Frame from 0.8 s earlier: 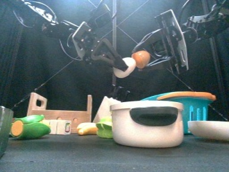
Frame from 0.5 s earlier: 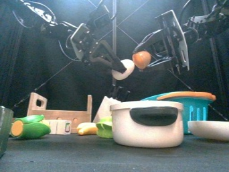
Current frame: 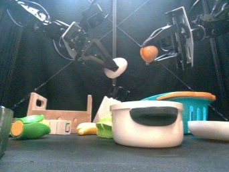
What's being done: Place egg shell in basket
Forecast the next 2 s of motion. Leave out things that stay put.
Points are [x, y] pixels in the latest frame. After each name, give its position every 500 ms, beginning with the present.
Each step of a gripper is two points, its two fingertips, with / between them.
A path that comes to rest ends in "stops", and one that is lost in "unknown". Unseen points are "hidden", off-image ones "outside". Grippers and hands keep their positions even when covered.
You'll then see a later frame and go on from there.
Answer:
brown egg shell half: [149, 54] [156, 57] [161, 60] hidden hidden
white toy egg: [116, 68] [112, 67] [109, 67] stops
left gripper: [117, 69]/[115, 66] [112, 69]/[111, 66] [109, 68]/[108, 65] stops
right gripper: [142, 46]/[147, 64] [150, 52]/[154, 66] [157, 58]/[162, 70] [163, 68]/[169, 80] [168, 79]/[177, 91]

